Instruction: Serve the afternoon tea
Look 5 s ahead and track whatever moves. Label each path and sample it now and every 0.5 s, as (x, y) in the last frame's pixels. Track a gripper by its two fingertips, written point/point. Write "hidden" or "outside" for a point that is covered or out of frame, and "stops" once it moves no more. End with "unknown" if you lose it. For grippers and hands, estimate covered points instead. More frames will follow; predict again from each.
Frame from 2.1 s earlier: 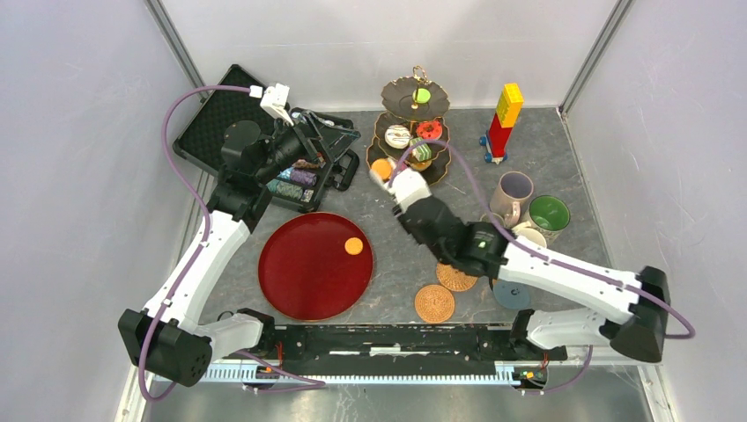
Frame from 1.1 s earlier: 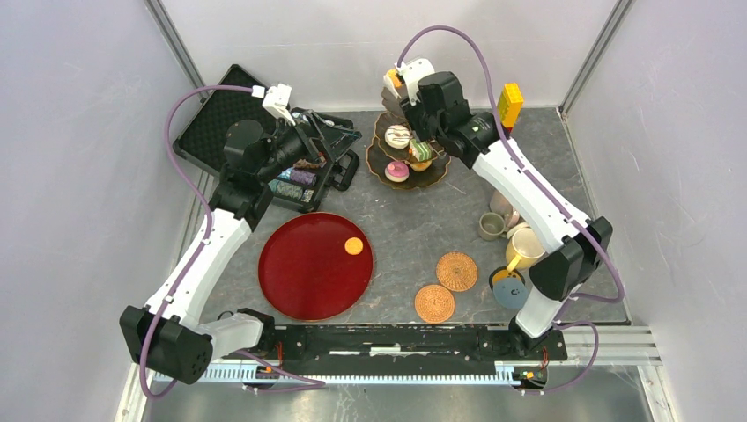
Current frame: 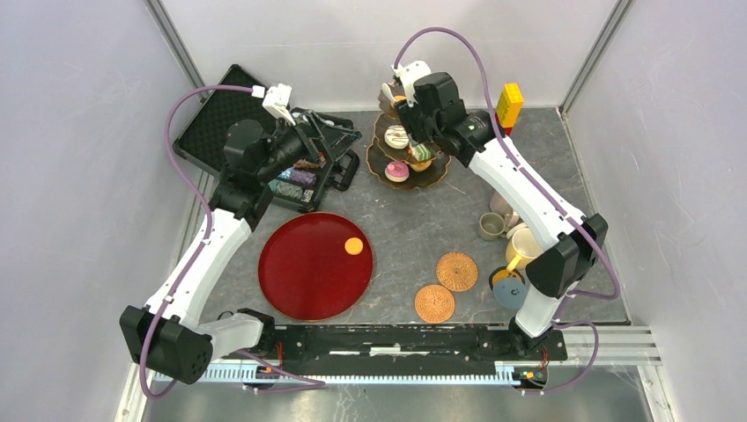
white-tipped serving tongs: (409, 115) (412, 124) (385, 200) (365, 269) (369, 277) (367, 276) (368, 273) (357, 269) (356, 267) (359, 255) (355, 261)
robot's right gripper: (413, 127)/(430, 118) (413, 142)/(428, 132) (392, 215)/(402, 202) (369, 284)/(377, 275) (369, 289)/(381, 283) (366, 286)/(381, 278) (372, 284)/(387, 273) (364, 281)/(379, 268) (369, 278)/(379, 268) (363, 263)/(371, 255) (360, 274)/(370, 264)

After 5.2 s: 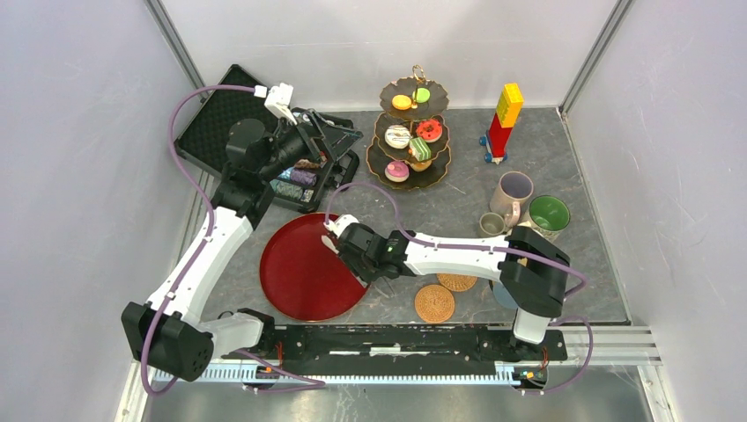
orange macaron: hidden hidden (349, 237) (348, 237) (348, 237) (345, 237) (341, 238) (336, 237) (329, 233) stops
white-tipped serving tongs: (354, 263) (342, 271) (344, 273) (353, 276) (366, 278) (359, 270) (354, 263) (356, 259) (360, 252) (355, 256) (350, 262)
robot's right gripper: (360, 275)/(370, 265) (347, 285)/(364, 265) (351, 284)/(363, 268) (360, 291)/(371, 279) (372, 295)/(388, 284) (371, 281)/(387, 270) (366, 275)/(381, 264) (368, 272)/(379, 263) (373, 264)/(383, 256) (358, 271)/(366, 264) (361, 278)/(372, 269)

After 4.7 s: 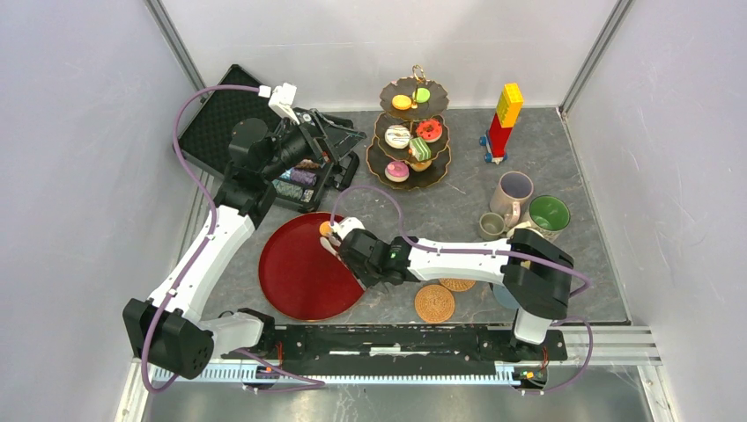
orange macaron: (328, 230) (328, 230) (319, 230) (317, 230) (317, 230) (316, 230) (321, 231) (330, 226) (367, 177) (407, 120) (415, 104)
white-tipped serving tongs: (350, 261) (350, 263) (344, 260) (342, 259) (340, 255) (340, 253) (345, 254) (357, 248) (391, 204) (423, 148) (427, 131)
robot's right gripper: (361, 277)/(369, 270) (360, 277)/(374, 267) (355, 273)/(369, 261) (354, 274)/(367, 262) (350, 267)/(363, 256) (348, 264)/(358, 255) (355, 264)/(364, 255) (368, 269)/(376, 260) (404, 226)/(415, 217) (438, 156)/(451, 151) (437, 160)/(450, 154)

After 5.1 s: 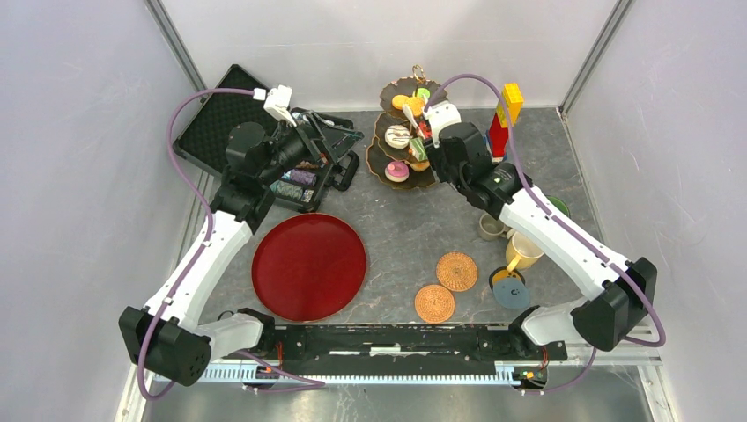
white-tipped serving tongs: (425, 133) (423, 135) (434, 125) (411, 149) (380, 192) (354, 261) (344, 277) stops
robot's left gripper: (342, 134)/(362, 133) (343, 135)/(362, 134) (343, 135)/(362, 135) (343, 135)/(362, 135) (341, 135)/(361, 135) (342, 136)/(361, 135) (342, 136)/(361, 136) (342, 136)/(362, 136) (345, 138)/(365, 137) (358, 146)/(378, 147) (359, 147)/(378, 148)
robot's right gripper: (437, 161)/(449, 155) (435, 160)/(454, 152) (440, 149)/(458, 141) (423, 156)/(438, 147) (392, 206)/(401, 194) (363, 273)/(369, 258) (356, 294)/(362, 278) (350, 296)/(362, 273) (366, 274)/(387, 252) (451, 263)/(464, 259) (463, 265)/(465, 265)

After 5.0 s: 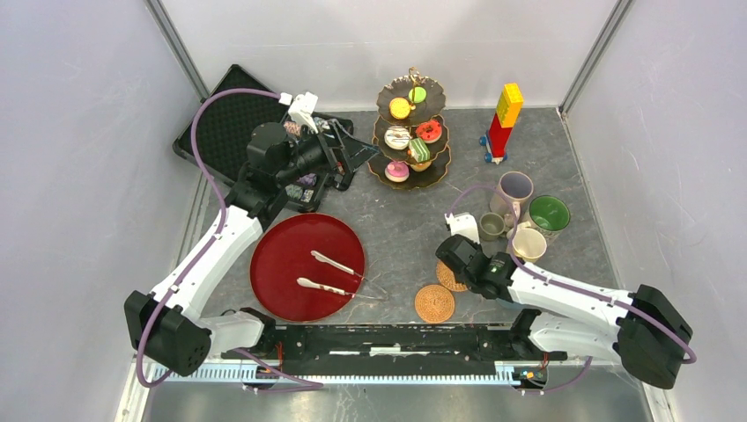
round woven coaster: (456, 272) (453, 269) (414, 250) (392, 229) stops
yellow mug: (525, 247) (525, 247) (525, 247) (525, 247) (525, 247) (525, 247) (525, 247) (525, 247) (530, 257) (535, 273) (541, 291)
robot's left gripper: (359, 147)/(379, 148) (359, 147)/(379, 148) (359, 147)/(379, 148) (359, 147)/(379, 149) (360, 148)/(379, 149) (360, 148)/(379, 149) (361, 149)/(381, 150) (375, 157)/(394, 160) (387, 167)/(406, 169) stops
robot's right gripper: (461, 266)/(463, 265) (453, 269)/(453, 269) (414, 248)/(415, 248) (392, 226)/(393, 226) (391, 225)/(404, 219) (442, 203)/(473, 192) (522, 184)/(549, 189) (555, 220)/(570, 228) (557, 225)/(562, 228) (568, 226)/(570, 228) (573, 212)/(575, 213)

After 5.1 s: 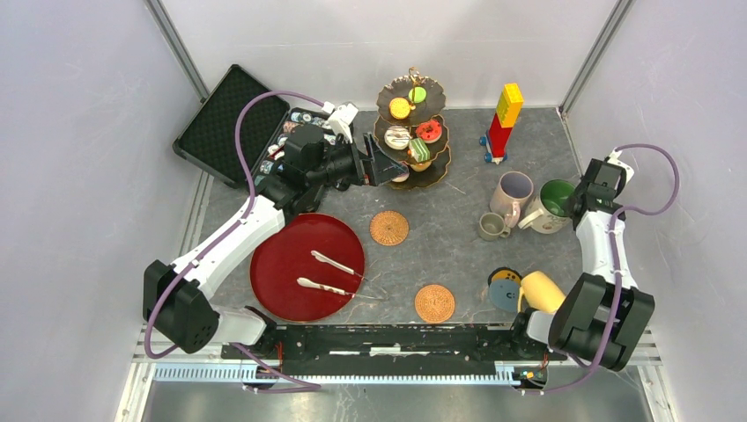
mug with green interior: (552, 206) (550, 186) (502, 172) (412, 208) (394, 214) (388, 217) stops
robot's left gripper: (387, 167)/(406, 169) (388, 168)/(407, 170) (383, 167)/(404, 169) (337, 150)/(367, 144) (322, 155)/(353, 146) (322, 155)/(354, 146) (324, 155)/(355, 147) (325, 156)/(356, 147) (334, 156)/(364, 149) (337, 152)/(366, 148) (336, 148)/(365, 145)
robot's right gripper: (574, 210)/(576, 211) (576, 184)/(578, 185) (521, 157)/(523, 157) (422, 202)/(424, 202) (405, 203)/(407, 203) (403, 204)/(404, 203) (402, 205)/(404, 204) (393, 204)/(412, 199) (417, 226)/(440, 215) (446, 299)/(446, 299) (436, 303)/(436, 303)

